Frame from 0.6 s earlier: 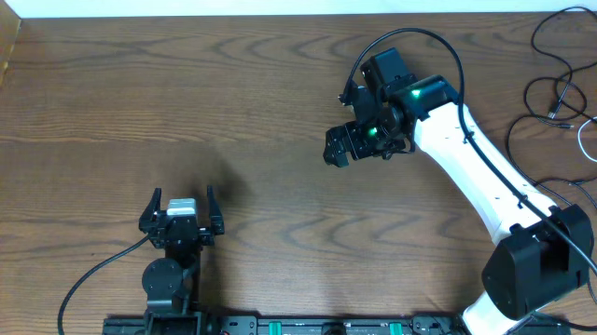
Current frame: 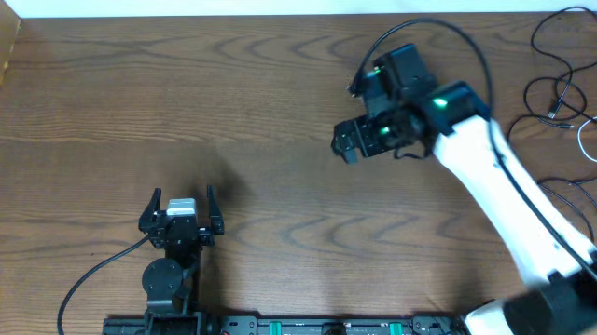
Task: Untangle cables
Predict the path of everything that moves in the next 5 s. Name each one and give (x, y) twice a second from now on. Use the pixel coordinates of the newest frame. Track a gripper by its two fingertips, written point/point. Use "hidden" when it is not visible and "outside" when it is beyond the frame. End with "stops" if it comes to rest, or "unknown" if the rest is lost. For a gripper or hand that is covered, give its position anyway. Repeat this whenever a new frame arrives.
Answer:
robot's right gripper: (335, 144)/(377, 131) (353, 123)/(400, 95) (401, 163)/(450, 141) (420, 186)/(468, 175) (438, 189)/(488, 184) (439, 189)/(489, 183) (444, 188)/(496, 185) stops

